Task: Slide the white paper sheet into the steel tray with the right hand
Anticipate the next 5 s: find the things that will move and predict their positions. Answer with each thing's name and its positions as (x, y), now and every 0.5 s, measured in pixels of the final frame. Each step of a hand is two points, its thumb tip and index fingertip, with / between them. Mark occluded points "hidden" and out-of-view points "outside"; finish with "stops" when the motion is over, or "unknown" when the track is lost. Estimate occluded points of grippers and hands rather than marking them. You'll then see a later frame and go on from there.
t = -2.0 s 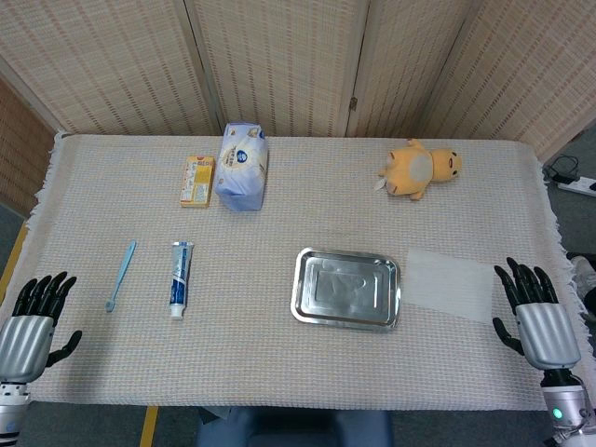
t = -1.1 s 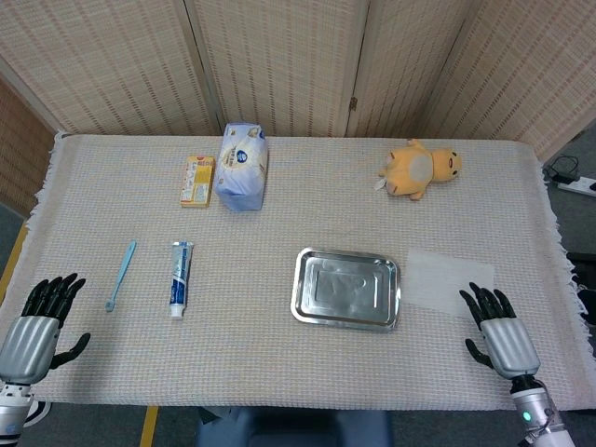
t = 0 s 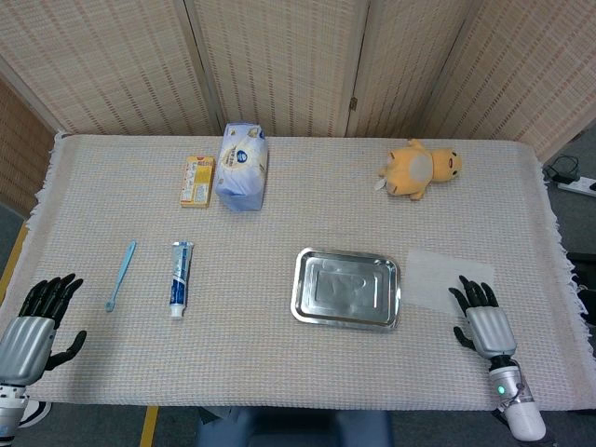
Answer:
white paper sheet: (449, 284) (449, 284) (448, 281) (450, 279) (446, 281) (448, 284) (447, 280) (447, 270) (397, 274) (351, 271) (342, 279)
right hand: (455, 328)/(450, 289) (457, 321)/(452, 283) (458, 315)/(452, 279) (458, 310)/(451, 284) (455, 311)/(451, 289) (457, 313)/(456, 305) (461, 304)/(460, 299) (452, 278)/(451, 272) (410, 266)/(409, 261) (367, 279)/(365, 274) (355, 297)/(352, 293)

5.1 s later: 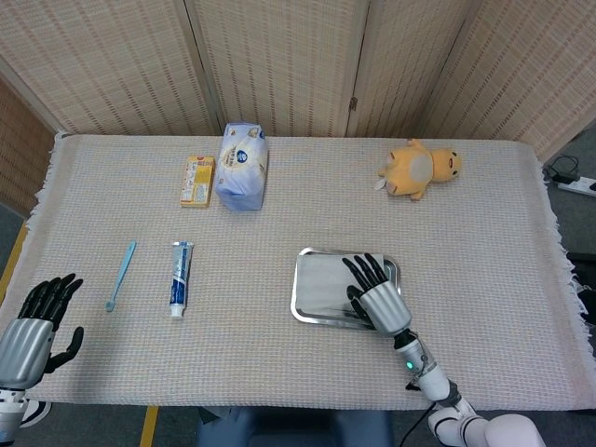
right hand: (354, 301)/(350, 296) (351, 306)/(348, 302) (355, 309)/(353, 303) (348, 312)/(345, 300) (350, 317)/(339, 278) (357, 321)/(344, 279) (362, 321)/(349, 277) (364, 319)/(351, 272) (361, 317)/(347, 269) (359, 317)/(348, 269) (353, 325)/(336, 281)

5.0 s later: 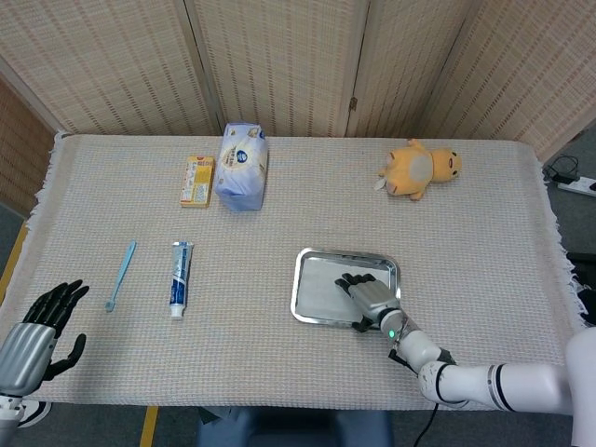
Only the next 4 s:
right hand: (353, 325)/(336, 281) (356, 325)/(337, 278) (366, 328)/(343, 280) (381, 338)/(354, 291) (399, 359)/(373, 317) (401, 364)/(375, 323) (400, 359)/(375, 318) (395, 332)/(374, 285) (476, 322)/(473, 273)

